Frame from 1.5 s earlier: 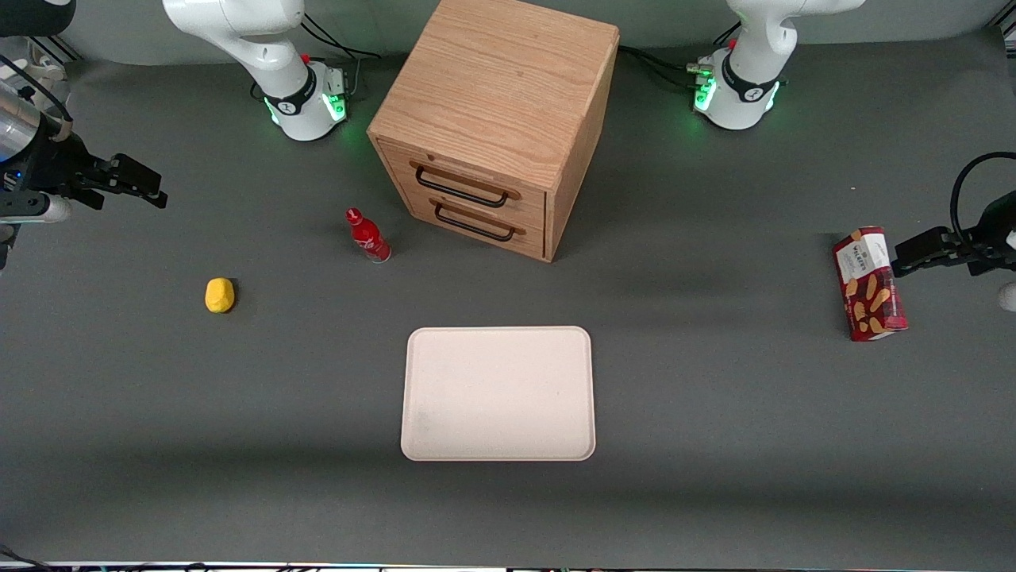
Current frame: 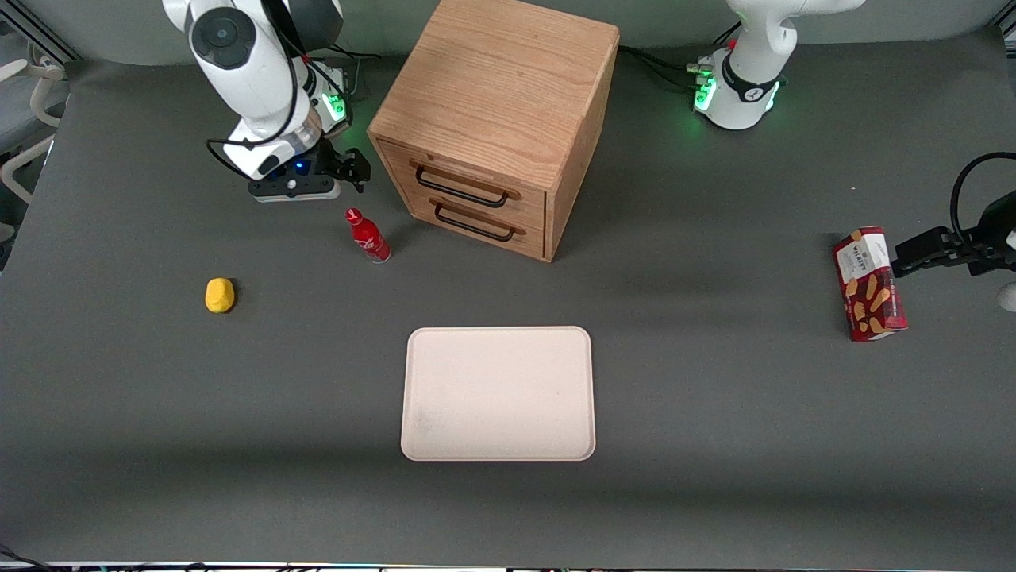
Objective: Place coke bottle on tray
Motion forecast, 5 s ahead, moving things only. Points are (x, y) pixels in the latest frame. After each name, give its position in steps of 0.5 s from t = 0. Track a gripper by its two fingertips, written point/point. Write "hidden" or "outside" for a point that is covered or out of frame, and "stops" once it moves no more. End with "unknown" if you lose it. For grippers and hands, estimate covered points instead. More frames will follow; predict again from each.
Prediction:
red coke bottle: (368, 235) (368, 235) (368, 235) (368, 235) (368, 235) (369, 235) (370, 236) (364, 235) (342, 236) (320, 255) (318, 302)
gripper: (310, 191)/(359, 188) (322, 209)/(368, 207) (330, 217)/(374, 214) (336, 214)/(376, 212) (342, 216)/(373, 214) (346, 219)/(372, 217) (353, 220)/(367, 219) (349, 216)/(364, 215) (320, 212)/(336, 210) (284, 219)/(303, 217) (273, 280)/(293, 277)

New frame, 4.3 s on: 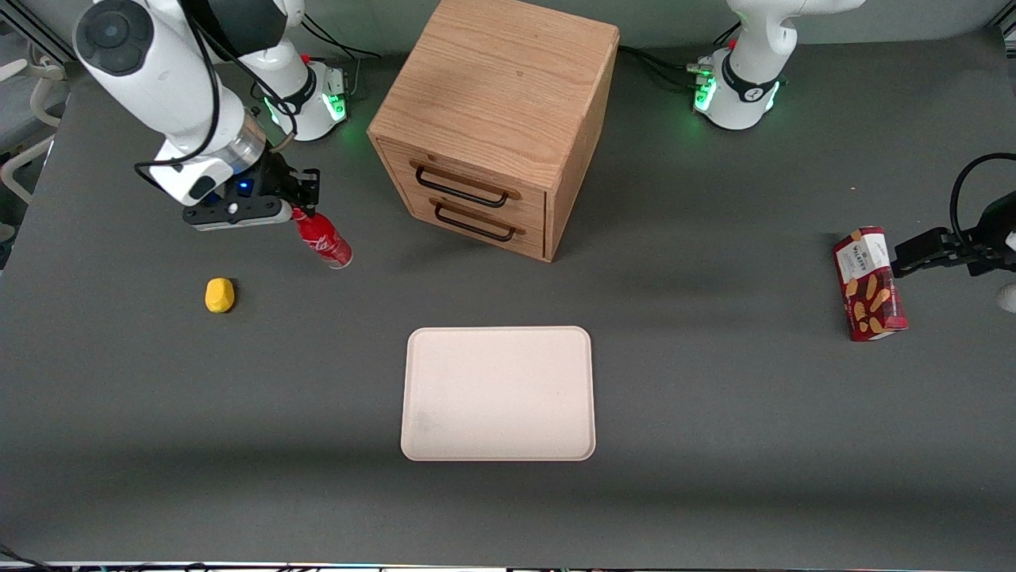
red coke bottle: (321, 238) (319, 286) (340, 346) (384, 397) (411, 416) (419, 419) stops
gripper: (293, 214)/(311, 212) (266, 254)/(286, 251) (309, 330)/(328, 326) (361, 392)/(379, 388) (387, 407)/(403, 402) (393, 406)/(409, 402) (376, 413)/(422, 401) (373, 414)/(421, 401) (327, 355)/(379, 344) (213, 252)/(266, 251) (126, 189)/(181, 192)

